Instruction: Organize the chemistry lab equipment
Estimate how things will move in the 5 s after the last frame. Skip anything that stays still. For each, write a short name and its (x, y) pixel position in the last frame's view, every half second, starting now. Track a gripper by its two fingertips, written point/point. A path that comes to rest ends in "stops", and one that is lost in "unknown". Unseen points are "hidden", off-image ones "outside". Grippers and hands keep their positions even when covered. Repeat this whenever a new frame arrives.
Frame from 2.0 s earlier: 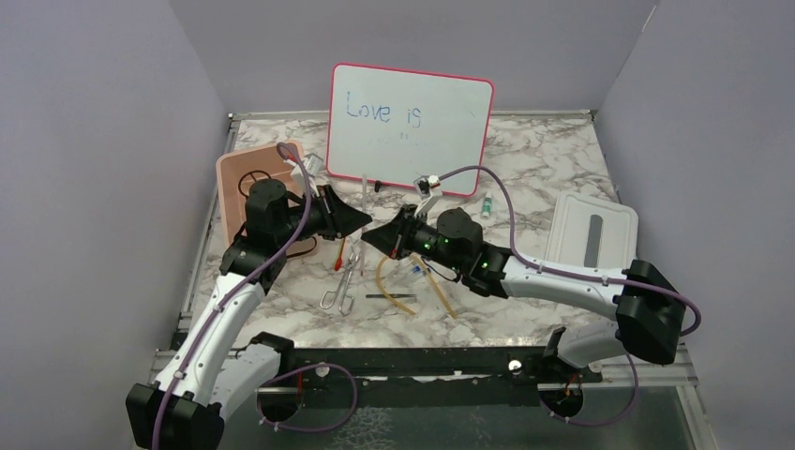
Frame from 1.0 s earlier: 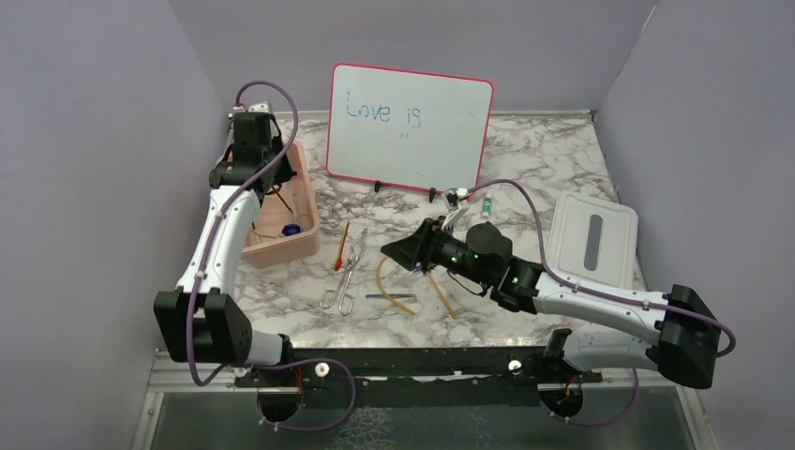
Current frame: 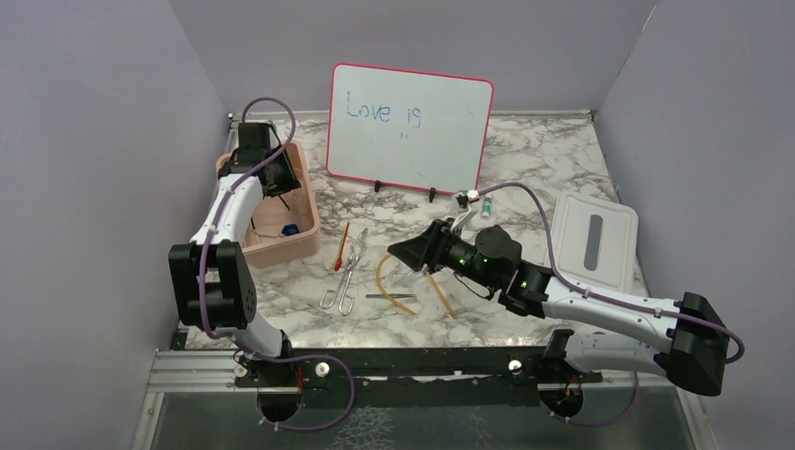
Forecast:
metal crucible tongs: (345, 276) (345, 276) (345, 276) (345, 276) (345, 276) (341, 275) (346, 265) (358, 248) (368, 246) (372, 244) (375, 233)
robot's left gripper: (292, 187)/(299, 184) (345, 184)/(360, 189) (354, 230)/(376, 239) (355, 227)/(372, 236) (362, 234)/(371, 238) (362, 239)/(365, 240) (364, 217)/(367, 218) (361, 203)/(364, 204) (370, 209)/(373, 210) (364, 205)/(381, 207) (379, 217)/(391, 221)
robot's right gripper: (390, 247)/(399, 245) (399, 254)/(410, 253) (409, 270)/(419, 270) (410, 269)/(421, 269) (419, 266)/(429, 266) (418, 267)/(429, 267) (419, 266)/(429, 267) (392, 256)/(409, 250) (361, 263)/(374, 254) (361, 263)/(361, 263) (360, 247)/(360, 246)

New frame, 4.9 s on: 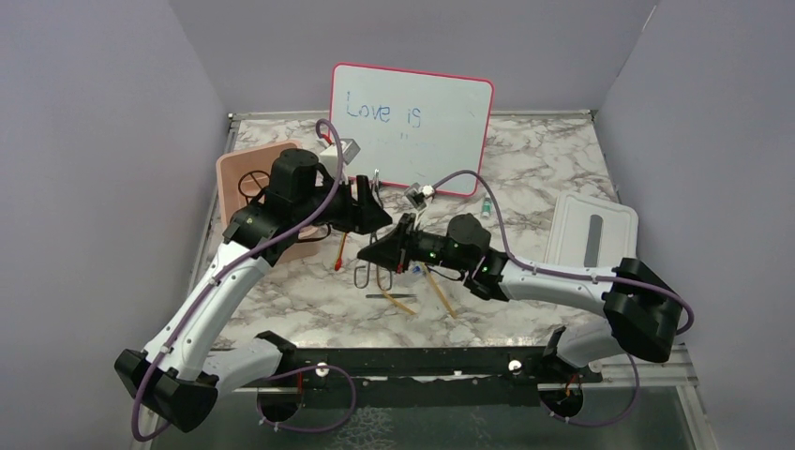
metal crucible tongs: (374, 235) (379, 223) (350, 188) (303, 186) (292, 181) (296, 190) hidden hidden hidden hidden hidden
robot's left gripper: (374, 214)/(391, 219) (389, 220)/(389, 220) (357, 180)/(357, 180) (278, 170)/(278, 170) (297, 182)/(297, 182) (301, 194)/(302, 193) (298, 193)/(302, 192) (295, 169)/(304, 166) (297, 178)/(316, 176) (287, 174)/(310, 172) (266, 175)/(302, 170)
robot's right gripper: (359, 251)/(360, 251) (361, 239)/(362, 237) (386, 230)/(395, 222) (399, 237)/(411, 231) (400, 244)/(413, 239) (397, 247)/(410, 242) (395, 248)/(408, 245) (362, 241)/(378, 241) (339, 252)/(354, 254) (335, 256)/(343, 257) (345, 256)/(346, 256)

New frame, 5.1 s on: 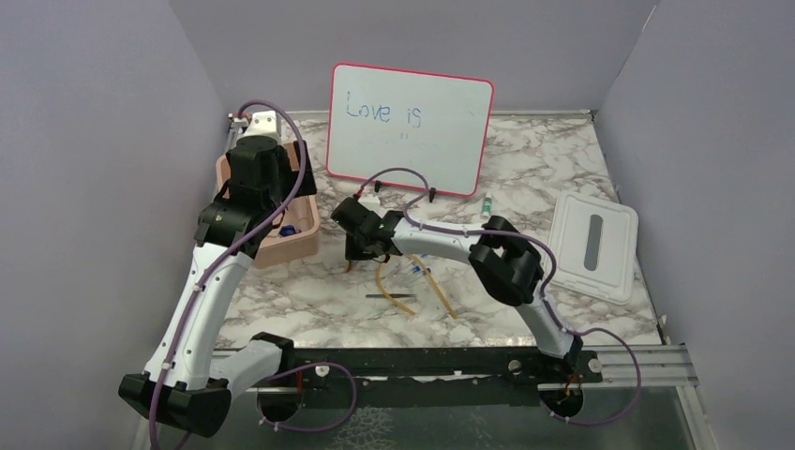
colored plastic spatula set: (352, 249) (363, 254) (362, 255) (362, 254) (363, 254) (369, 244) (370, 226) (367, 211) (361, 208) (324, 192) (294, 191)
robot's left gripper: (266, 177)/(306, 172) (299, 185)/(337, 186) (297, 190)/(333, 187) (256, 186)/(296, 173) (244, 187)/(284, 171) (259, 187)/(298, 174) (330, 182)/(362, 185) (359, 202)/(377, 205) (370, 201)/(370, 201) (318, 179)/(318, 179) (294, 185)/(294, 185)
robot's right gripper: (350, 257)/(350, 257) (361, 258)/(361, 258) (350, 248)/(361, 248) (354, 259)/(364, 258) (359, 258)/(363, 258) (373, 255)/(373, 255) (368, 224)/(368, 224) (369, 214)/(369, 214) (363, 216)/(374, 212) (385, 225)/(399, 221) (395, 241)/(409, 238)

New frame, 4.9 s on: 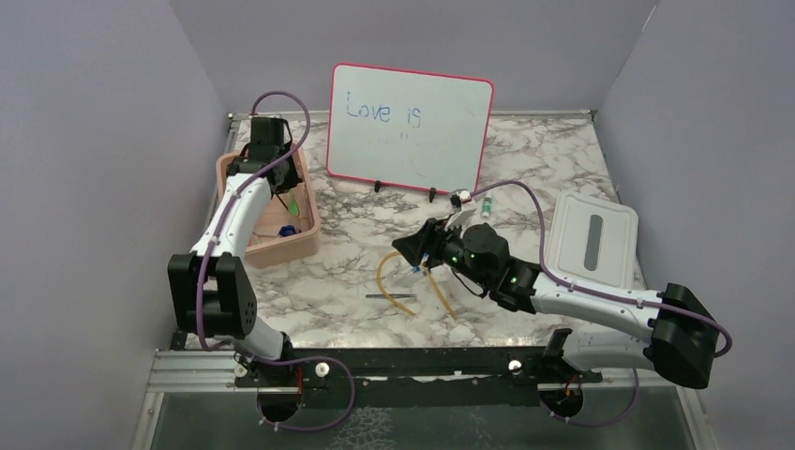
colored plastic spatula set: (292, 189) (306, 206) (306, 206) (306, 206) (306, 206) (306, 206) (306, 206) hidden hidden (306, 206) (306, 206)
yellow rubber tubing: (410, 278) (410, 278) (410, 278) (410, 278) (410, 278) (410, 278) (410, 277) (401, 236) (340, 192) (285, 159) (282, 184)
robot's left gripper: (290, 182)/(290, 182) (301, 196)/(305, 195) (295, 170)/(310, 167) (373, 204)/(389, 208) (380, 257)/(393, 260) (380, 256)/(391, 259) (387, 255)/(387, 255) (388, 211)/(388, 211) (349, 150)/(349, 150) (257, 133)/(257, 133) (260, 164)/(260, 164)
robot's right gripper: (394, 241)/(409, 238) (401, 242)/(416, 240) (413, 241)/(430, 242) (427, 240)/(444, 245) (431, 250)/(447, 255) (434, 250)/(450, 255) (436, 247)/(451, 252) (441, 245)/(455, 251) stops

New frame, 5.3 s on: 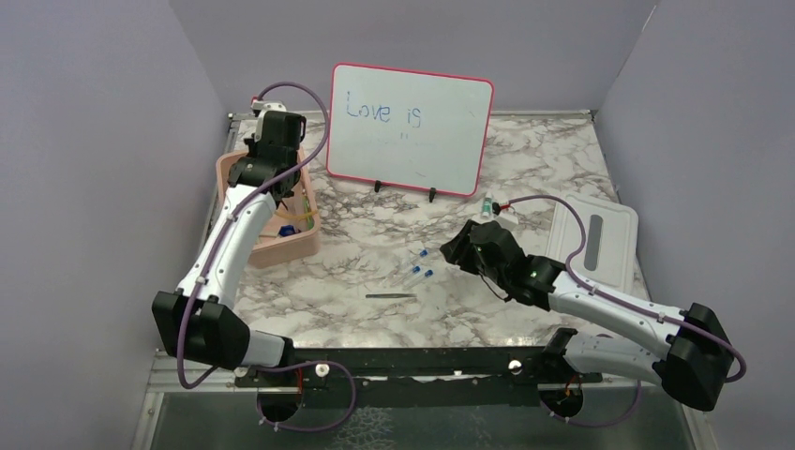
yellow rubber tubing: (283, 195) (271, 169) (283, 158) (281, 178) (270, 181) (266, 193) (265, 203) stops
robot's left gripper: (260, 171)/(260, 171) (243, 140)/(243, 140) (242, 148)/(242, 148) (240, 156)/(240, 156) (229, 150)/(229, 150) (244, 173)/(244, 173) (243, 215)/(247, 213) (240, 196)/(264, 187) (354, 205)/(372, 212) (385, 267)/(403, 278) (387, 290)/(402, 300)

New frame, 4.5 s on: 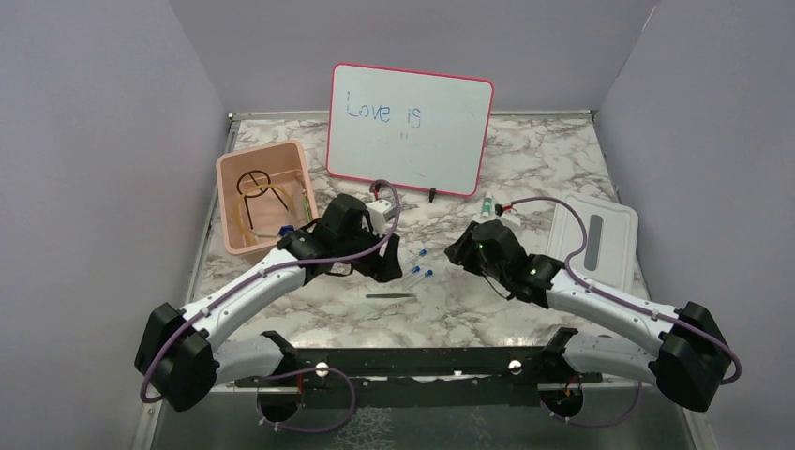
metal tweezers: (390, 296) (390, 296) (390, 296) (394, 301) (398, 307) hidden hidden hidden (295, 199) hidden hidden
robot's left gripper: (384, 263)/(401, 273) (387, 288)/(402, 298) (387, 291)/(402, 302) (393, 298)/(403, 306) (404, 307)/(406, 309) (413, 302)/(413, 302) (381, 214)/(381, 214) (278, 168)/(278, 168) (298, 199)/(298, 199) (294, 197)/(305, 194) (323, 168)/(347, 168)
robot's right gripper: (447, 250)/(461, 256) (451, 249)/(465, 255) (454, 248)/(467, 255) (455, 249)/(469, 255) (463, 245)/(476, 253) (474, 244)/(487, 253) (475, 244)/(488, 253) (471, 245)/(484, 254) (469, 245)/(481, 253) (466, 250)/(480, 257) (468, 235)/(486, 243)

